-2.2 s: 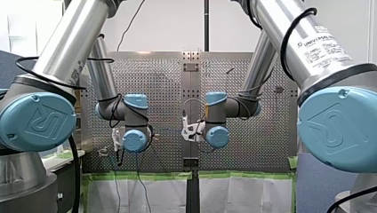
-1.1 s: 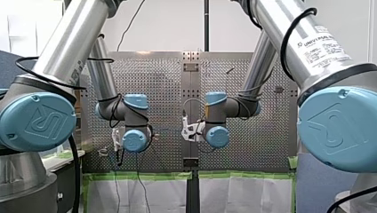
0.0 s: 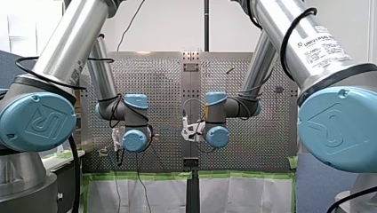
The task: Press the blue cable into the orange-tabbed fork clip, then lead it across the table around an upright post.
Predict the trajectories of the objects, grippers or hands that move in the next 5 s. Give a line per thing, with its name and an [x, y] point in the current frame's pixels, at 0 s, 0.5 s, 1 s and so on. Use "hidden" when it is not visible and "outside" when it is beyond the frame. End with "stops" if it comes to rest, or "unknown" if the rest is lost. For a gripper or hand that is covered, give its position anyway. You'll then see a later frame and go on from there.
blue cable: [138, 174] [138, 174] [138, 174] [138, 174] [138, 174] [138, 174] [138, 174] [133, 178] [130, 178] [131, 175] [130, 174]
robot's left gripper: [148, 130] [148, 130] [148, 130] [148, 130] [148, 130] [148, 130] [148, 130] [144, 141] [143, 142] [143, 135] [139, 131]
robot's right gripper: [202, 126] [202, 126] [202, 126] [202, 126] [202, 126] [202, 125] [202, 125] [198, 133] [198, 149] [195, 138] [188, 126]

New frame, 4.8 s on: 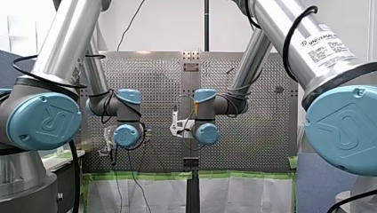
blue cable: [132, 173] [128, 176] [125, 177] [123, 178] [123, 178] [124, 177] [125, 177] [125, 177] [127, 178] [128, 177] [125, 176]
robot's left gripper: [141, 128] [135, 132] [129, 133] [131, 141] [133, 146] [134, 144] [134, 145] [133, 148] [134, 148] [135, 144] [133, 141]
robot's right gripper: [190, 124] [186, 132] [184, 145] [191, 149] [195, 145] [193, 144] [193, 148] [193, 149] [195, 148] [196, 146] [202, 143]

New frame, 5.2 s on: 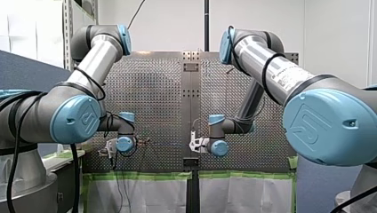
blue cable: [124, 176] [124, 176] [127, 176] [137, 177] [137, 176] [137, 174] [138, 175] stops
robot's left gripper: [134, 141] [135, 142] [133, 148] [135, 153] [138, 145] [139, 137] [146, 140] [143, 150] [143, 147] stops

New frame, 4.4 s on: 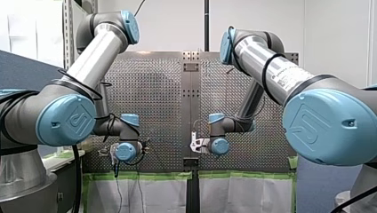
robot's left gripper: [142, 147] [142, 147] [141, 148] [148, 148] [154, 142] [156, 143] [156, 145] [155, 150] [158, 142] [158, 139] [159, 146]

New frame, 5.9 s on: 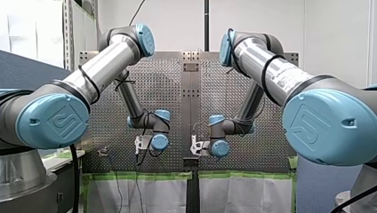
blue cable: [137, 172] [136, 172] [135, 172] [136, 169] [138, 166] [139, 163] [140, 160] [142, 156] [143, 153] [144, 149] [145, 148]
robot's left gripper: [159, 143] [159, 144] [158, 143] [162, 132] [168, 121] [170, 106] [170, 90] [173, 78] [177, 65] [182, 54] [185, 48]
robot's right gripper: [205, 147] [205, 148] [205, 148] [206, 140] [205, 126] [206, 109] [207, 89] [209, 67] [211, 57] [216, 56] [222, 52]

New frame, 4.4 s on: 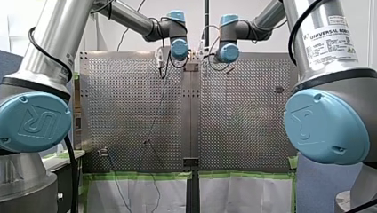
robot's left gripper: [181, 54] [184, 50] [191, 47] [198, 45] [207, 51] [214, 58] [218, 54] [221, 67] [219, 67] [219, 72] [219, 76]
robot's right gripper: [215, 56] [221, 54] [228, 47] [235, 46] [244, 47] [251, 48] [253, 55] [254, 57] [255, 58] [255, 63] [257, 65]

